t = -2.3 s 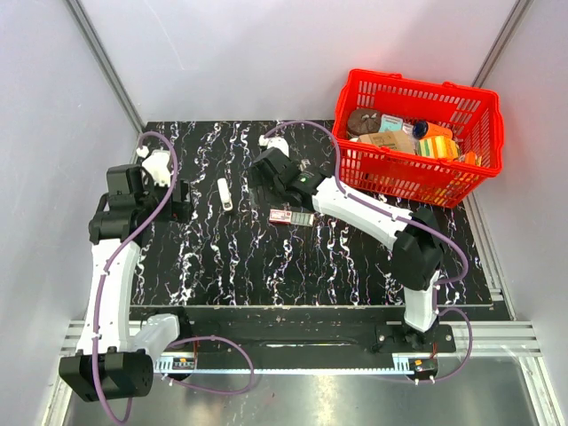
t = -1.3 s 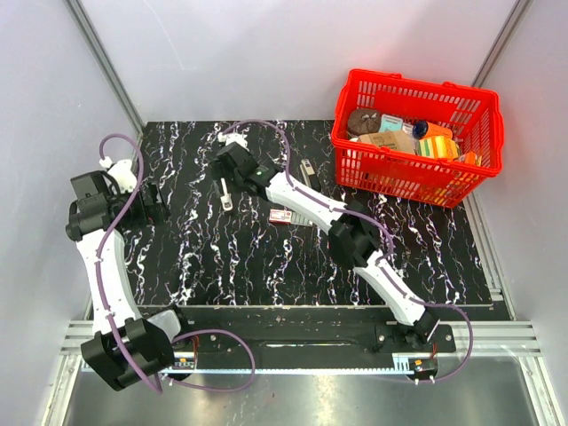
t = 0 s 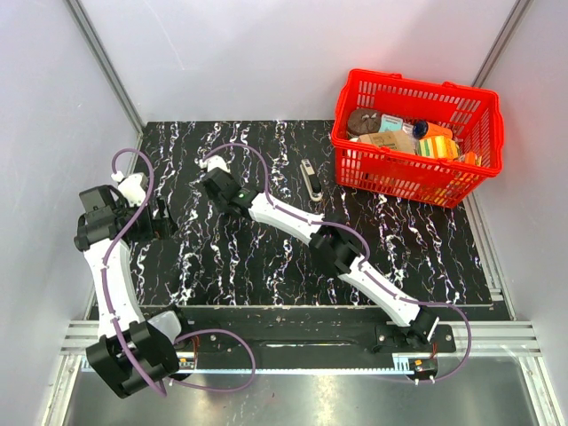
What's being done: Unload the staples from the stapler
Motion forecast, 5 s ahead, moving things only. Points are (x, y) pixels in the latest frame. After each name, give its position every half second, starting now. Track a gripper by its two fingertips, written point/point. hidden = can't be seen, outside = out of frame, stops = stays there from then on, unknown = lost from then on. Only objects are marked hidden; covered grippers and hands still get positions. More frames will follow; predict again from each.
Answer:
white stapler: hidden hidden hidden hidden (228, 242) (228, 242) (228, 242) (223, 227) (217, 210) (218, 218) (212, 219)
left gripper: (176, 231)/(164, 201) (177, 235)/(167, 205) (177, 236)/(169, 206) (179, 236)/(169, 207) (181, 236)/(169, 208) (183, 236)/(171, 209) (186, 235)/(173, 211) (192, 236)/(178, 214) (200, 238)/(184, 218) (202, 244)/(192, 225) (201, 245)/(196, 229)
right gripper: (217, 209)/(231, 206) (224, 219)/(237, 216) (223, 251)/(236, 247) (218, 252)/(236, 247) (215, 248)/(236, 242) (218, 248)/(235, 242) (219, 248)/(235, 241) (221, 234)/(232, 224) (224, 218)/(227, 202) (223, 221)/(229, 210) (218, 220)/(226, 212)

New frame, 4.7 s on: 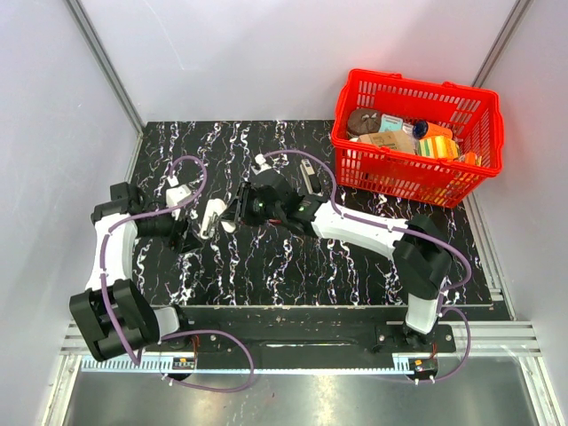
white stapler: (215, 218) (210, 219) (209, 223) (216, 231) (220, 238) (211, 215) (214, 220) (221, 227) (211, 228) (206, 227) (205, 227)
left gripper: (201, 246)/(195, 229) (200, 244)/(197, 228) (194, 242)/(195, 227) (205, 238)/(203, 223) (216, 241)/(213, 228) (217, 239)/(210, 221) (202, 230)/(193, 212) (180, 211)/(167, 195) (185, 216)/(170, 201) stops
right gripper: (221, 219)/(229, 210) (215, 221)/(223, 213) (216, 230)/(223, 220) (226, 240)/(230, 228) (241, 244)/(235, 226) (228, 224)/(225, 208) (223, 224)/(228, 214) (216, 225)/(231, 224) (206, 227)/(222, 225) (203, 231)/(219, 230) (225, 215)/(243, 212)

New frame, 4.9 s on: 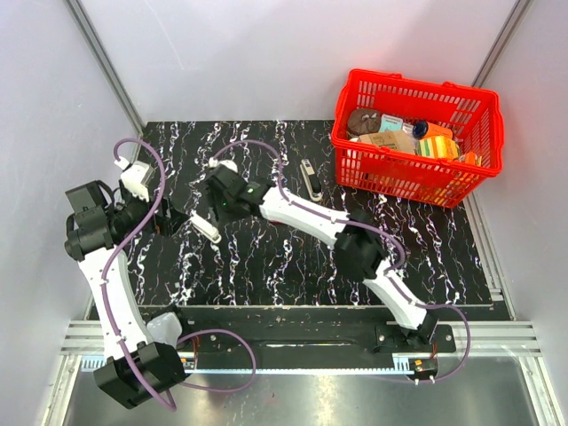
black and beige stapler: (311, 179) hidden (311, 179) hidden hidden (311, 179) (311, 179) (311, 179) (311, 179) (301, 188) (283, 205)
red and white staple box: (291, 217) (291, 217) (291, 217) (292, 220) (296, 233) (298, 248) (298, 256) stops
left gripper: (188, 218)/(172, 203) (190, 219)/(173, 205) (191, 219)/(174, 206) (192, 220)/(175, 207) (192, 220)/(175, 207) (193, 220)/(175, 207) (193, 221)/(175, 206) (193, 225)/(176, 208) (193, 227)/(176, 209) (194, 230)/(177, 212) (199, 236)/(181, 218)
right gripper: (214, 222)/(233, 218) (274, 188)/(289, 187) (282, 201)/(295, 199) (290, 216)/(304, 214) (296, 232)/(311, 230) (296, 243)/(313, 242) (292, 224)/(310, 223) (301, 193)/(315, 190) (303, 184)/(317, 181) (294, 192)/(308, 189) (276, 207)/(291, 205)

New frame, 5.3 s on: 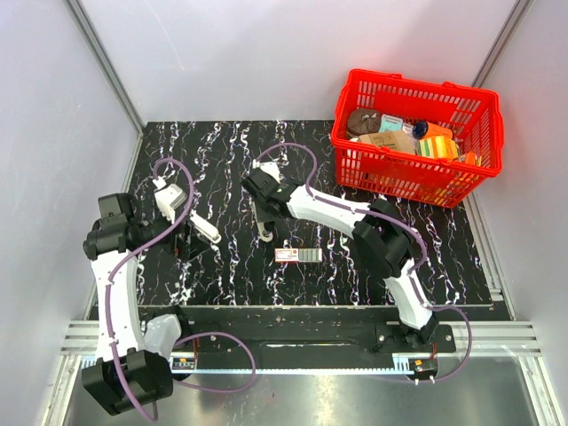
black and beige stapler: (264, 220) (263, 222) (262, 224) (261, 225) (261, 225) (261, 225) (258, 215) (256, 207) (258, 204) (260, 201) (268, 202)
left gripper: (210, 247)/(194, 228) (213, 247)/(197, 228) (213, 246)/(196, 227) (212, 244)/(196, 226) (215, 240)/(199, 222) (218, 237)/(202, 218) (232, 235)/(218, 213) (248, 236)/(234, 211) (249, 231)/(239, 209) (251, 226)/(244, 207) (257, 214)/(254, 200)
right gripper: (257, 221)/(273, 219) (255, 223)/(272, 221) (251, 227)/(271, 223) (248, 230)/(270, 224) (250, 226)/(269, 222) (253, 222)/(269, 219) (255, 214)/(266, 207) (256, 210)/(262, 196) (260, 210)/(266, 197) (264, 211)/(269, 197) (272, 219)/(276, 203)

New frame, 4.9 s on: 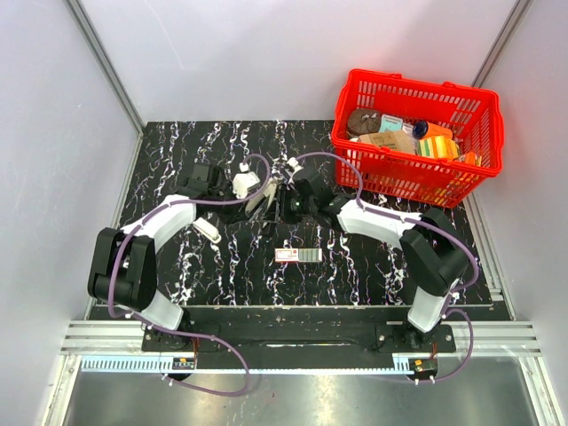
black and beige stapler: (266, 202) (276, 202) (283, 204) (285, 201) (290, 196) (290, 190) stops
small grey staple strip: hidden hidden (255, 217) (247, 225) (244, 226) (244, 226) (244, 226) (244, 226) (244, 226) (244, 226) hidden
left gripper: (255, 216)/(252, 201) (270, 204)/(266, 191) (277, 208)/(274, 195) (278, 207)/(275, 193) (272, 215)/(272, 197) (243, 214)/(240, 191) (223, 219)/(218, 193) (202, 231)/(200, 201) (180, 236)/(180, 202) stops
right gripper: (271, 218)/(275, 202) (283, 222)/(285, 206) (300, 228)/(295, 213) (296, 221)/(293, 206) (299, 208)/(294, 192) (297, 196)/(291, 181) (297, 193)/(287, 184) (292, 195)/(278, 191) (272, 212)/(257, 206) (255, 237)/(241, 228) (246, 240)/(234, 232)

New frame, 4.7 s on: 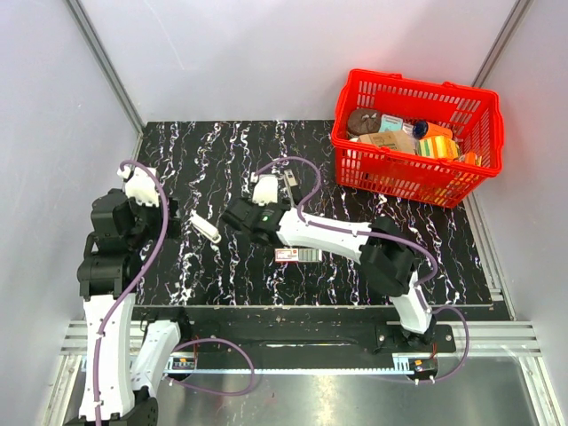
right gripper: (249, 240)/(236, 232) (246, 240)/(235, 233) (251, 238)/(241, 233) (253, 237)/(244, 232) (253, 236)/(246, 232) (254, 235)/(247, 231) (262, 238)/(255, 234) (284, 249)/(277, 246) (298, 257)/(292, 254) stops

